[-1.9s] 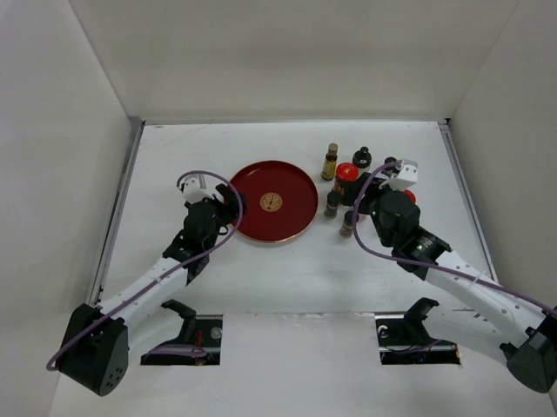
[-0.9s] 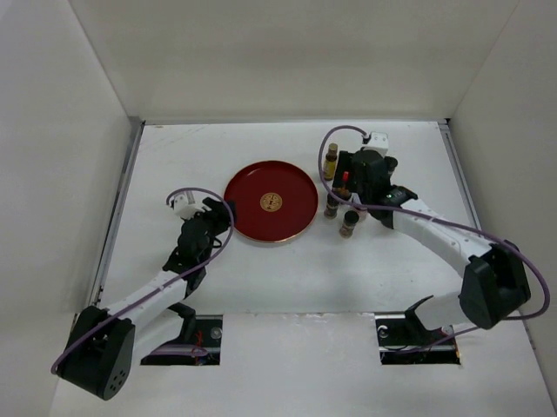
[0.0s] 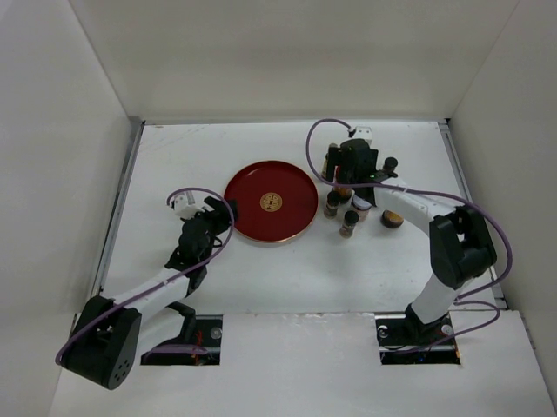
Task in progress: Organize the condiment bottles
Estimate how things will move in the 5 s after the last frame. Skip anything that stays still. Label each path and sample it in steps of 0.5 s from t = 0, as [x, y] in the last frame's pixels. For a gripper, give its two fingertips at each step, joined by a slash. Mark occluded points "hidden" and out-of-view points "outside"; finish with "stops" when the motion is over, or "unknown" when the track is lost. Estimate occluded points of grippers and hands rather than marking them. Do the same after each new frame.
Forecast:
red-lidded sauce jar: [345, 180] [345, 180] [333, 171] [296, 170] [273, 168] [259, 166] stops
slim yellow-label bottle: [330, 162] [330, 162] hidden hidden hidden [330, 162] [330, 162] [330, 162] [317, 161] [290, 159] [283, 163]
robot's right gripper: [332, 171]/[359, 173] [336, 173]/[357, 174] [325, 158]/[349, 158] [261, 158]/[282, 154] [249, 160]/[270, 155] [262, 134]/[287, 131] [318, 130]/[340, 132] [328, 145]/[338, 146] [323, 142]/[333, 142] [283, 141]/[292, 140] [274, 146]/[293, 144]

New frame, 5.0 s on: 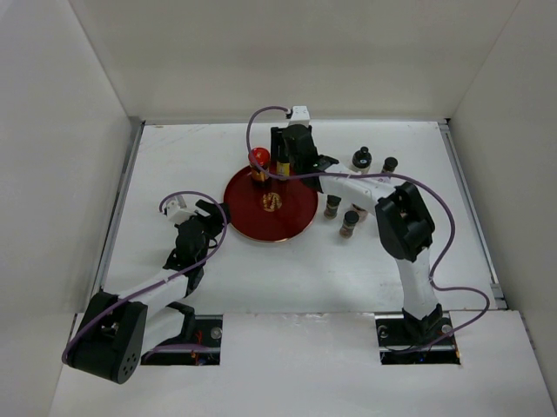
white bottle with black cap: [359, 165] hidden [359, 165] [359, 165] [347, 165] [295, 169] [254, 188] [243, 188] stops
robot's left gripper: [211, 215]/[225, 203] [211, 215]/[225, 204] [211, 216]/[225, 204] [219, 218]/[235, 207] [208, 210]/[224, 197] [196, 208]/[210, 193] [194, 211]/[206, 196] [193, 209]/[206, 194] [195, 209]/[207, 196] [200, 210]/[210, 199] [200, 211]/[211, 199]
robot's right gripper: [274, 146]/[294, 144] [309, 135]/[334, 136] [347, 150]/[374, 154] [354, 155]/[372, 159] [344, 149]/[363, 152] [287, 164]/[307, 161] [241, 185]/[259, 179] [228, 180]/[252, 171] [290, 173]/[297, 171] [320, 189]/[342, 188] [325, 195]/[339, 194]

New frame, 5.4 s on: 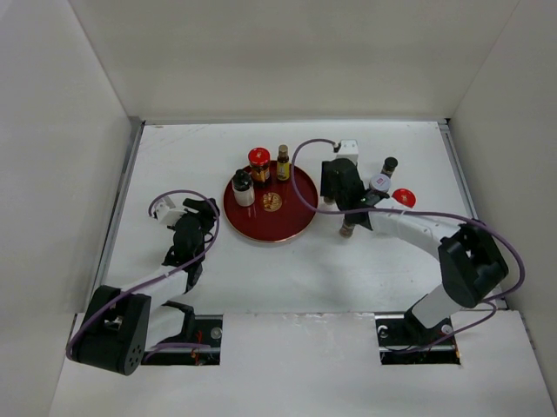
small black-capped spice shaker: [330, 191] [309, 179] [296, 171] [296, 172] [296, 172] [296, 172] [296, 172] hidden hidden hidden [296, 172]
small black-capped spice shaker: [348, 224] [348, 224] [348, 224] [348, 224] [348, 224] [347, 223] [327, 204] [290, 189] [273, 185] stops
robot's right gripper: [325, 181]/[339, 180] [297, 155]/[310, 155] [291, 165]/[305, 164] [295, 165]/[317, 164] [338, 192]/[361, 194] [338, 215]/[359, 216] [326, 200]/[340, 200] [271, 172]/[284, 170] [264, 177]/[281, 174] [284, 184]/[304, 181] [380, 175]/[407, 185]

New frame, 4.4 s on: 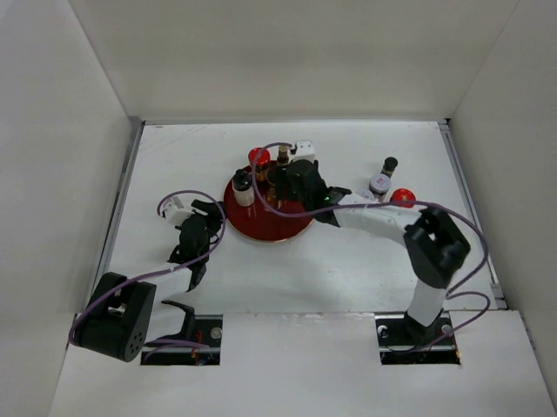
red-lidded sauce jar: [398, 208] hidden hidden [398, 208] [387, 199] [339, 188] [302, 186] stops
white-lidded jar: [361, 205] [361, 205] [361, 205] [361, 205] [361, 205] hidden hidden hidden hidden [361, 205] [299, 216]
robot's right gripper: [278, 185]/[299, 182] [374, 173]/[397, 181] [392, 186]/[420, 199] [390, 194]/[410, 203] [393, 192]/[416, 202] [325, 163]/[349, 166] [289, 176]/[310, 176] [290, 167]/[319, 167] [354, 182]/[383, 189] [351, 198]/[371, 202] [329, 203]/[350, 203]

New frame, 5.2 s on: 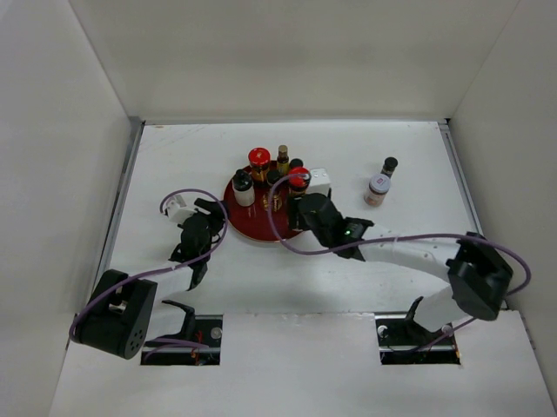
white-lidded jar: [299, 216] [255, 210] [252, 210] stops
white-lidded jar: [377, 190] [377, 190] hidden hidden hidden [362, 198] [333, 209] [280, 205] [271, 200] stops
robot's right gripper: [289, 210]/[310, 206] [245, 208]/[264, 202] [246, 206]/[272, 197] [356, 170]/[383, 177] [366, 174]/[392, 182] [367, 178]/[386, 185] [324, 202]/[345, 202] [267, 197]/[287, 193] [258, 191]/[282, 186] [276, 180]/[290, 178] [375, 150]/[402, 159]

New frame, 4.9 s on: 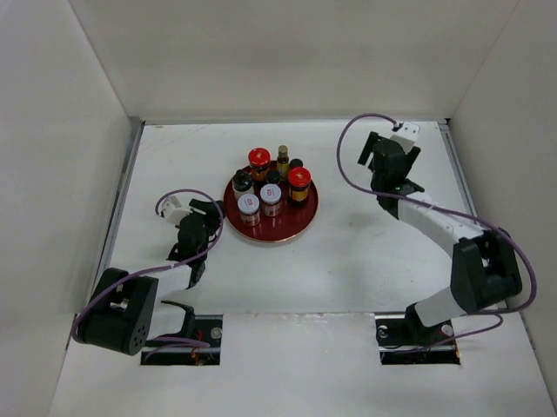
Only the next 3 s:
small black-capped spice shaker: hidden [387, 171] [353, 185] [319, 199] [288, 212] stops
robot's left gripper: [211, 212]/[220, 201] [211, 212]/[220, 201] [211, 212]/[219, 201] [211, 212]/[221, 200] [204, 215]/[220, 195] [201, 219]/[217, 198] [201, 221]/[220, 201]
robot's right gripper: [370, 149]/[396, 158] [381, 156]/[402, 163] [376, 163]/[389, 167] [312, 197]/[326, 196] [282, 206]/[295, 203] [274, 208]/[299, 200] [296, 194]/[326, 190]

